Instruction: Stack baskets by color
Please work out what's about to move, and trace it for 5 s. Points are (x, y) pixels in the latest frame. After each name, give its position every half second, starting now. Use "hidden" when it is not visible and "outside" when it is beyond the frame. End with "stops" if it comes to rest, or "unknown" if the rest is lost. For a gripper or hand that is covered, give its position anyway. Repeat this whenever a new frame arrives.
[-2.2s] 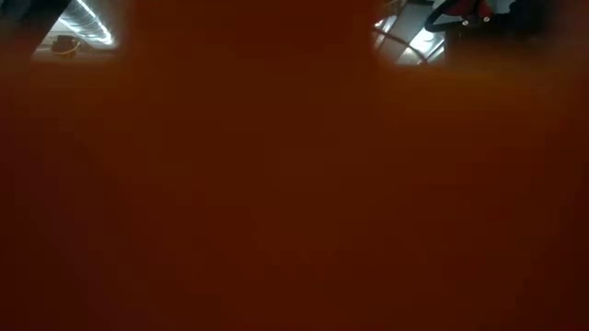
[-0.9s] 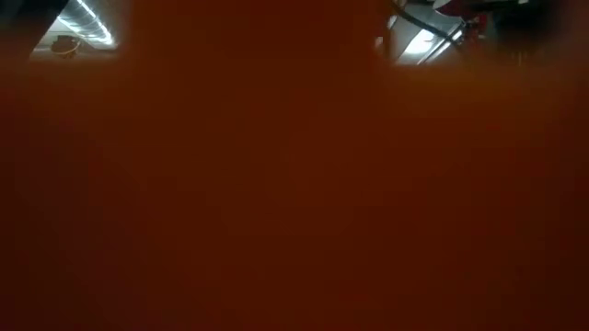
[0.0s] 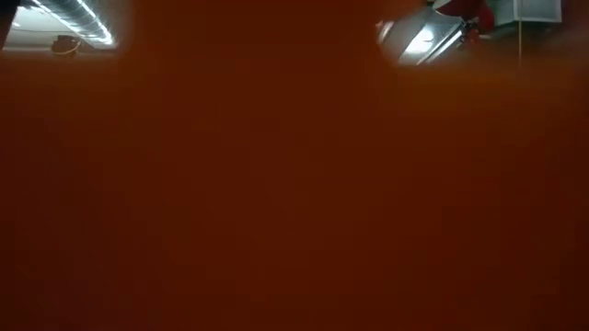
orange slotted basket: (331, 14) (341, 28) (276, 23) (290, 41) (294, 120) (294, 136) (294, 153) stops

